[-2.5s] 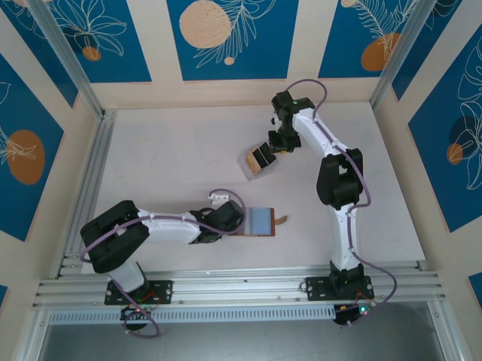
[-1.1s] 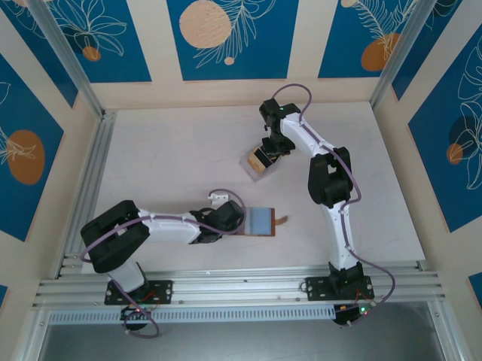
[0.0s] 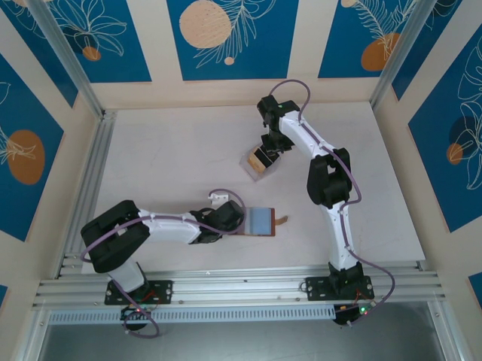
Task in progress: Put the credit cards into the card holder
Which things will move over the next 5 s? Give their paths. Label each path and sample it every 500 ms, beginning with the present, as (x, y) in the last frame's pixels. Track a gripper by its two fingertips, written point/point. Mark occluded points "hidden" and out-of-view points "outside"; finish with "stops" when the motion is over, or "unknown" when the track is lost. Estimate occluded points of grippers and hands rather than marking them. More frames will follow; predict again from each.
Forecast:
robot's left gripper: (226, 222)/(232, 222) (226, 222)/(232, 222) (226, 222)/(232, 222) (226, 222)/(232, 222) (226, 222)/(232, 222) (227, 222)/(232, 221) (227, 222)/(233, 222) (228, 222)/(234, 223) (223, 209)/(230, 209) stops
robot's right gripper: (273, 153)/(282, 151) (272, 153)/(279, 151) (274, 152)/(277, 151) (274, 151)/(274, 151) (271, 151)/(271, 151) (270, 150)/(270, 150) (272, 150)/(273, 150) (268, 153)/(270, 153) (263, 153)/(269, 153) (261, 146)/(267, 146) (263, 146)/(267, 146)

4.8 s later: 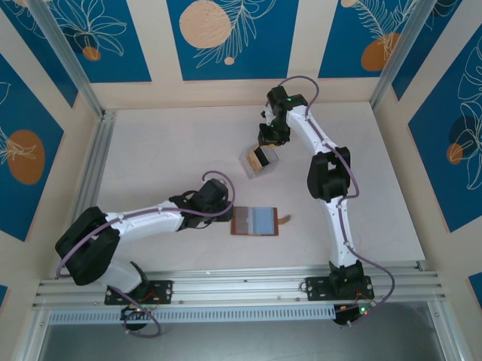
robot's left gripper: (223, 210)/(230, 210) (222, 212)/(228, 211) (221, 212)/(228, 212) (221, 213)/(228, 212) (221, 213)/(228, 213) (221, 213)/(228, 213) (221, 208)/(228, 208) (221, 206)/(229, 206) (223, 194)/(231, 194) (229, 186)/(238, 185) (228, 183)/(237, 183)

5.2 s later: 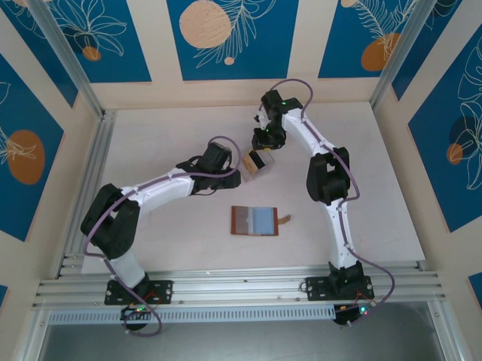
clear plastic card stand: (255, 162) (255, 162) (253, 163) (248, 169) (243, 174) stops
white credit card with black stripe: (264, 157) (264, 157) (261, 158) (257, 163) (253, 169) (252, 172) (255, 173) stops
robot's left gripper: (228, 179)/(237, 179) (226, 180)/(235, 179) (224, 181)/(234, 180) (224, 173)/(234, 171) (228, 178)/(237, 177) (237, 174)/(243, 173) (254, 172)/(254, 172) stops
robot's right gripper: (256, 150)/(262, 150) (252, 151)/(259, 150) (257, 151)/(257, 151) (255, 161)/(255, 161) (252, 166)/(253, 166) (254, 166)/(255, 166) (257, 166)/(257, 166) (258, 165)/(258, 165) (257, 164)/(260, 165) (259, 166)/(260, 166) (260, 166)/(261, 167)

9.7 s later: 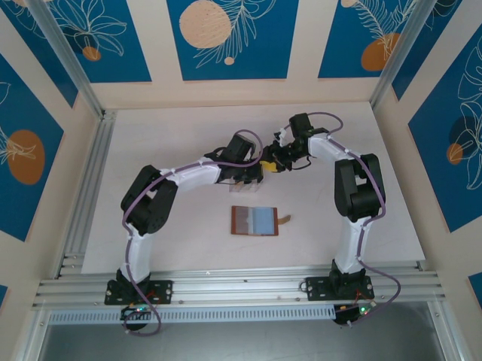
white credit card with black stripe: (261, 173) (261, 173) (261, 173) (261, 173) (261, 173) (263, 172) (264, 170) (265, 169) (265, 165) (264, 168) (257, 193)
robot's left gripper: (260, 174)/(260, 174) (260, 174)/(260, 174) (260, 174)/(261, 174) (261, 174)/(261, 174) (261, 174)/(261, 174) (261, 174)/(261, 174) (261, 173)/(262, 173) (261, 172)/(262, 172) (254, 171)/(255, 171) (248, 172)/(250, 171) (243, 220)/(246, 220)
robot's right gripper: (256, 163)/(262, 168) (255, 163)/(263, 168) (254, 162)/(261, 169) (256, 162)/(263, 169) (257, 162)/(263, 169) (262, 165)/(264, 167) (267, 168)/(267, 169) (269, 165)/(269, 166) (269, 162)/(270, 162) (271, 156)/(271, 157) (261, 195)/(261, 195)

